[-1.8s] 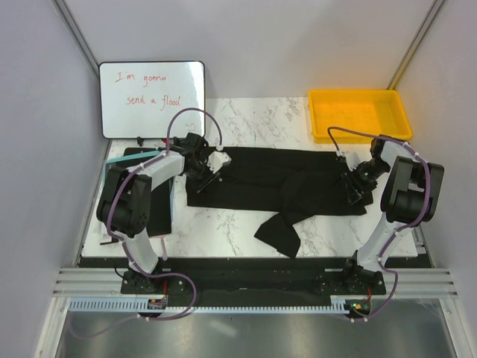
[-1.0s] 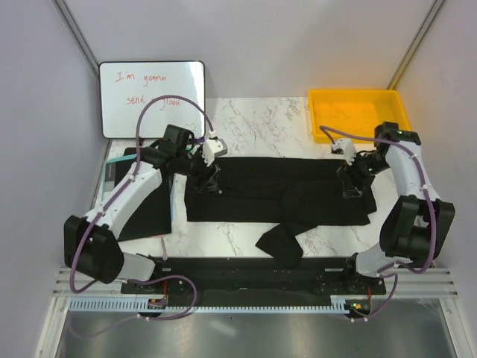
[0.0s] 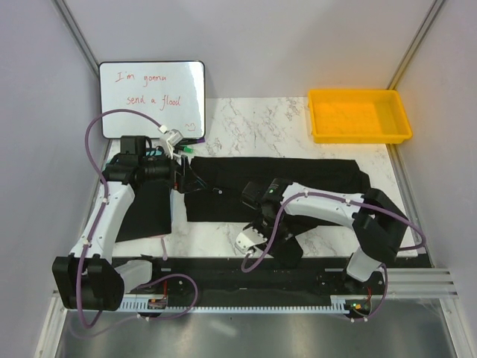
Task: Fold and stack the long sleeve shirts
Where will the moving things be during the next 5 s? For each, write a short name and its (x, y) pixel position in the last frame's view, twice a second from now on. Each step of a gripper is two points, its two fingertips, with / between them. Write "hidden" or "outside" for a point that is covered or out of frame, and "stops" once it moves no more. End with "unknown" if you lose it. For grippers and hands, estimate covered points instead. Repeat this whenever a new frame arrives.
black long sleeve shirt: (279, 196) (279, 195) (279, 190) (279, 189) (279, 189) (279, 190) (279, 190) (279, 190) (278, 189) (279, 185) (279, 190)
robot's left gripper: (193, 177)/(206, 185) (179, 158)/(196, 171) (197, 156)/(211, 172) (223, 151)/(234, 165) (232, 167)/(246, 156) (236, 189)/(249, 169) (228, 189)/(239, 167) (242, 190)/(250, 174) (258, 158)/(258, 158) (290, 126)/(290, 126) (246, 167)/(246, 167)
robot's right gripper: (279, 245)/(264, 233) (268, 233)/(268, 233) (281, 155)/(281, 155) (291, 121)/(291, 121) (270, 152)/(270, 152) (256, 173)/(256, 173) (260, 175)/(260, 175) (250, 177)/(250, 177) (267, 176)/(272, 166) (324, 167)/(335, 157) (331, 178)/(341, 169)

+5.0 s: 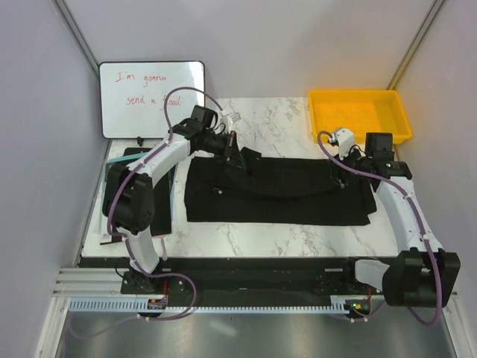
robot's left gripper: (246, 167)/(246, 167) (239, 178)/(239, 178) (243, 178)/(243, 178) (243, 179)/(243, 180) (243, 180)/(243, 180) (242, 181)/(243, 181) (242, 182)/(242, 182) (242, 182)/(242, 182) (242, 182)/(242, 182) (239, 180)/(239, 180) (231, 173)/(231, 173)
robot's right gripper: (331, 178)/(341, 169) (319, 189)/(328, 182) (310, 182)/(318, 175) (283, 165)/(289, 157) (279, 172)/(283, 166) (277, 177)/(282, 171) (275, 174)/(279, 167) (278, 173)/(278, 173) (281, 169)/(281, 169) (287, 160)/(287, 160) (285, 161)/(285, 161)

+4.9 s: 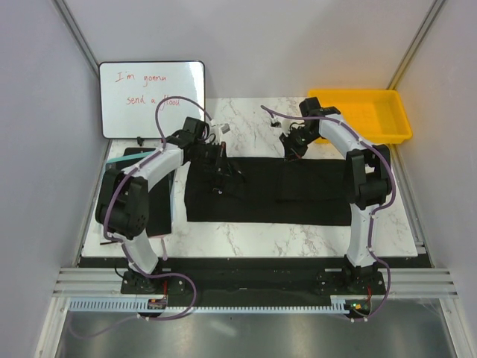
black long sleeve shirt: (279, 191) (279, 191) (279, 191) (280, 199) (282, 208) (276, 214) (258, 215) (232, 210) (230, 200) (233, 195) (245, 178)
robot's left gripper: (232, 174)/(232, 174) (211, 169)/(217, 169) (228, 173)/(231, 175) (220, 188)/(223, 189) (226, 215)/(228, 216) (230, 204)/(231, 205) (211, 189)/(213, 189) (202, 184)/(204, 184) (200, 184)/(203, 184) (200, 181)/(203, 182) (202, 186)/(205, 188)
robot's right gripper: (285, 161)/(285, 161) (290, 165)/(297, 155) (315, 180)/(318, 177) (331, 192)/(335, 189) (333, 191)/(339, 186) (336, 187)/(342, 183) (309, 183)/(313, 177) (258, 166)/(260, 159) (273, 146)/(280, 137) (270, 178)/(272, 176) (279, 144)/(282, 142)

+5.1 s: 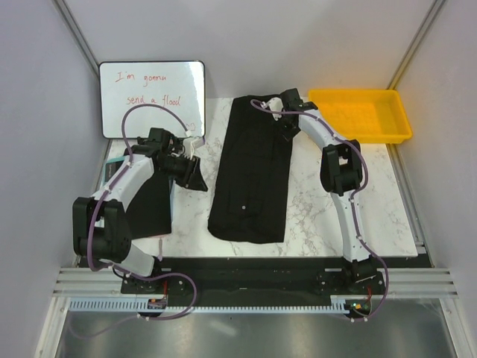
black long sleeve shirt: (253, 169) (253, 169) (257, 173) (259, 174) (259, 175) (259, 175) (259, 175) (259, 175) (259, 175) (261, 186) (261, 180)
robot's left gripper: (204, 187)/(207, 189) (221, 203)/(223, 205) (239, 226)/(240, 228) (234, 176)/(240, 201) (222, 224)/(219, 248) (229, 238)/(221, 256) (233, 243)/(228, 256) (227, 228)/(222, 244) (230, 230)/(224, 242) (232, 245)/(232, 245) (232, 222)/(232, 222)
robot's right gripper: (285, 140)/(289, 137) (283, 149)/(288, 144) (295, 163)/(301, 159) (297, 142)/(310, 121) (302, 241)/(293, 221) (301, 246)/(294, 236) (291, 238)/(285, 231) (291, 238)/(286, 231) (291, 238)/(286, 231) (291, 244)/(291, 244) (291, 221)/(291, 221)

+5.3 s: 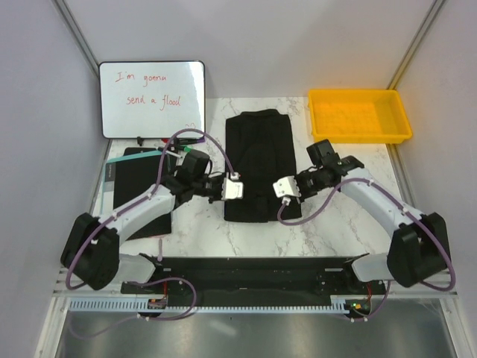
black long sleeve shirt: (262, 167) (262, 158) (262, 155) (262, 155) (262, 155) (262, 155) (262, 154) (262, 154) (262, 154) (262, 155) (268, 158)
robot's left gripper: (237, 193)/(237, 193) (240, 164)/(240, 164) (234, 161)/(234, 161) (222, 140)/(226, 149) (223, 150)/(229, 157) (225, 156)/(230, 162) (231, 159)/(237, 163) (231, 164)/(239, 165) (254, 202)/(262, 200) (245, 205)/(253, 197) (236, 201)/(242, 194)
robot's right gripper: (290, 193)/(290, 193) (288, 166)/(288, 166) (284, 162)/(284, 162) (296, 157)/(296, 144) (271, 160)/(272, 159) (263, 166)/(264, 165) (261, 162)/(263, 161) (272, 146)/(282, 142) (255, 189)/(263, 189) (267, 193)/(272, 198) (280, 203)/(283, 207)

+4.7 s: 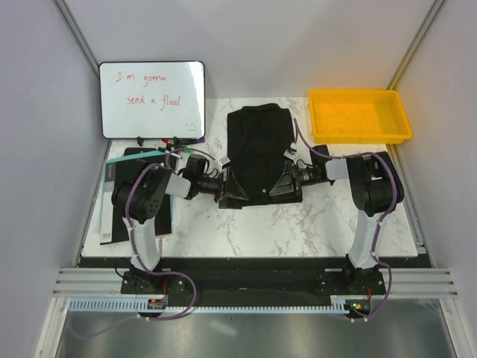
black long sleeve shirt: (262, 155) (271, 160) (271, 160) (271, 160) (267, 162) (263, 166) (261, 166) (261, 186) (262, 206) (263, 207) (261, 211)
robot's left gripper: (241, 207)/(248, 198) (234, 179)/(242, 184) (252, 212)/(252, 227) (267, 208)/(266, 217) (263, 212)/(263, 212) (256, 213)/(254, 228) (260, 206)/(260, 216) (257, 218)/(257, 218) (256, 253)/(256, 253) (264, 226)/(264, 226) (265, 191)/(265, 191)
robot's right gripper: (271, 195)/(274, 199) (285, 193)/(287, 195) (275, 168)/(279, 165) (269, 173)/(273, 169) (265, 177)/(268, 172) (261, 180)/(265, 175) (260, 180)/(263, 176) (257, 188)/(262, 182) (270, 144)/(278, 136) (265, 167)/(268, 164) (262, 182)/(264, 179)

